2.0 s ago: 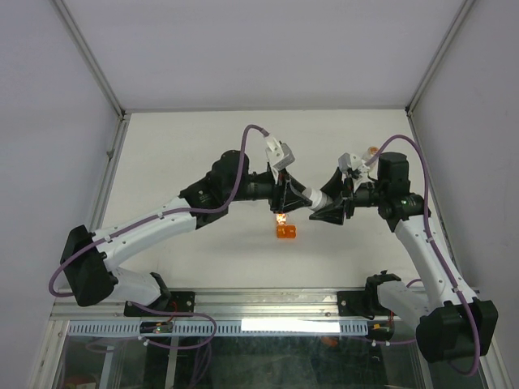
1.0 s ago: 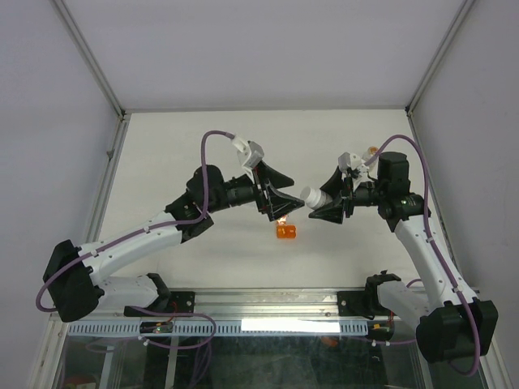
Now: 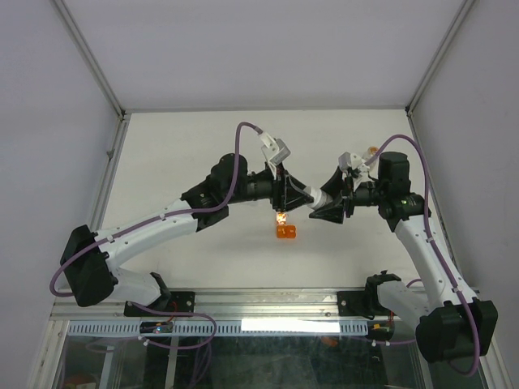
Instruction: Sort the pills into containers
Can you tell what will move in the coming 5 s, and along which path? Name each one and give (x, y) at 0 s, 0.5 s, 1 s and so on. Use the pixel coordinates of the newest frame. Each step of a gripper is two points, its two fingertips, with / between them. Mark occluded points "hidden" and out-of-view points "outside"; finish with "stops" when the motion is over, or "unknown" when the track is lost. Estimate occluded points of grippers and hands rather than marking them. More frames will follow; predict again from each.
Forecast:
robot's left gripper: (309, 192)/(314, 199) (312, 190)/(309, 214) (295, 175)/(300, 204) (301, 185)/(311, 200) (308, 186)/(314, 195) (302, 186)/(313, 196) (309, 192)/(314, 199) (299, 191)/(308, 220) (288, 185)/(299, 212) (298, 190)/(310, 207) (308, 183)/(315, 193)

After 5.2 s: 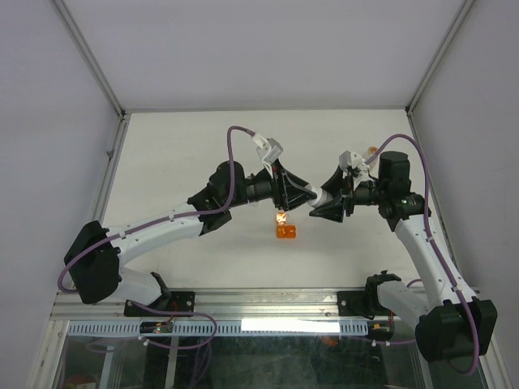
white pill bottle: (319, 198) (318, 193) (317, 188) (317, 183) (316, 180) (315, 177) (314, 173) (314, 170) (314, 168) (314, 161) (313, 155)
robot's left gripper: (311, 186)/(316, 194) (312, 187)/(317, 194) (303, 174)/(308, 181) (306, 173)/(311, 179) (307, 170)/(314, 175) (307, 168)/(314, 173) (306, 165)/(314, 169) (306, 162)/(314, 166) (308, 160)/(316, 165) (311, 155)/(319, 160) (311, 148)/(318, 154)
robot's right gripper: (309, 211)/(309, 197) (310, 215)/(310, 192) (317, 209)/(322, 183) (327, 203)/(336, 178) (335, 192)/(349, 170) (340, 187)/(357, 167) (346, 182)/(367, 164) (349, 180)/(371, 164) (351, 178)/(374, 163) stops

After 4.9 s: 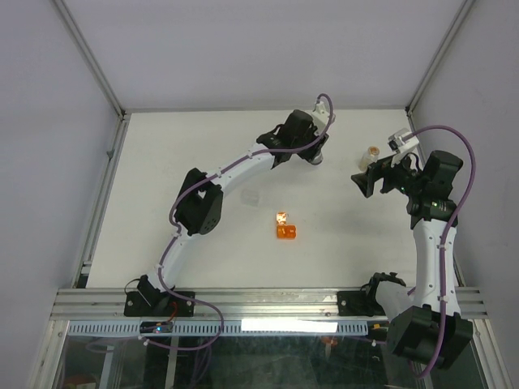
white pill bottle: (314, 155) (308, 159) (305, 161) stops
robot's left gripper: (312, 147)/(319, 153) (306, 154)/(312, 162) (305, 150)/(313, 160) (305, 147)/(315, 158) (301, 126)/(317, 141) (294, 134)/(312, 152) (283, 139)/(302, 158) (273, 151)/(293, 170) (263, 162)/(283, 180) (257, 172)/(277, 188) (255, 176)/(275, 190)
robot's right gripper: (353, 175)/(377, 161) (353, 175)/(377, 161) (353, 176)/(377, 162) (353, 176)/(376, 162) (350, 177)/(372, 162) (349, 178)/(370, 162) (347, 179)/(368, 162) (347, 179)/(367, 162) (346, 181)/(365, 164) stops

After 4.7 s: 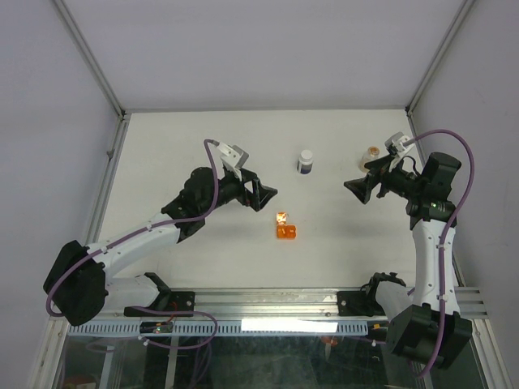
robot's left gripper: (256, 175)/(276, 190) (254, 178)/(273, 192) (257, 184)/(274, 196) (258, 189)/(275, 201) (257, 191)/(273, 204) (252, 196)/(268, 207) (250, 199)/(264, 207) (253, 207)/(264, 212) (257, 206)/(264, 208) (260, 209)/(267, 211) (260, 210)/(267, 212)
robot's right gripper: (345, 182)/(364, 164) (342, 187)/(359, 169) (338, 193)/(353, 173) (335, 199)/(346, 177) (333, 205)/(342, 181) (315, 220)/(319, 193) (294, 235)/(293, 208) (294, 242)/(292, 219) (292, 241)/(291, 222) (290, 241)/(289, 224) (290, 239)/(289, 228)

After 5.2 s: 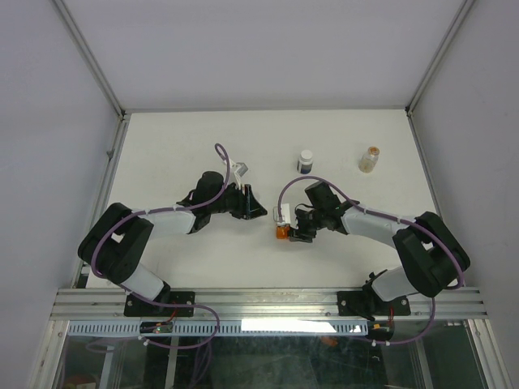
orange pill box: (285, 229) (283, 233) (281, 237) stops
robot's left gripper: (260, 210)/(267, 212) (260, 213)/(266, 214) (263, 218)/(265, 219) (272, 226)/(274, 227) (277, 229)/(279, 230) (275, 238)/(276, 239) (275, 239)/(277, 240) (275, 230)/(277, 231) (267, 231)/(270, 232) (262, 229)/(266, 230) (257, 207)/(267, 216)
robot's right gripper: (290, 239)/(289, 228) (288, 243)/(286, 232) (285, 247)/(283, 236) (285, 248)/(282, 237) (285, 247)/(282, 236) (284, 247)/(282, 236) (284, 247)/(282, 236) (284, 246)/(282, 235) (286, 249)/(282, 231) stops

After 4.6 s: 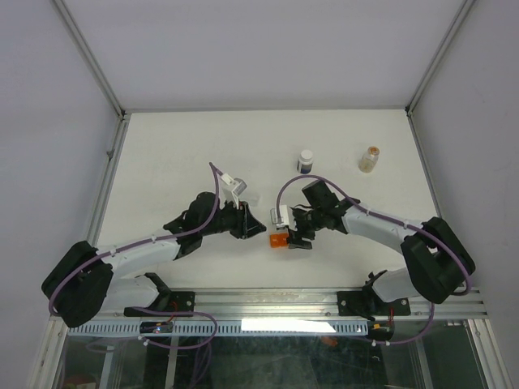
robot's left gripper: (262, 226)/(266, 228) (256, 204)/(266, 214) (253, 221)/(260, 242) (259, 225)/(267, 252) (259, 232)/(267, 256) stops
robot's right gripper: (288, 247)/(285, 228) (287, 248)/(284, 228) (285, 241)/(283, 222) (283, 233)/(282, 226) (277, 241)/(277, 240) (272, 237)/(272, 237) (273, 236)/(273, 236) (274, 240)/(274, 240) (273, 241)/(273, 241) (271, 239)/(271, 239) (275, 242)/(275, 242)

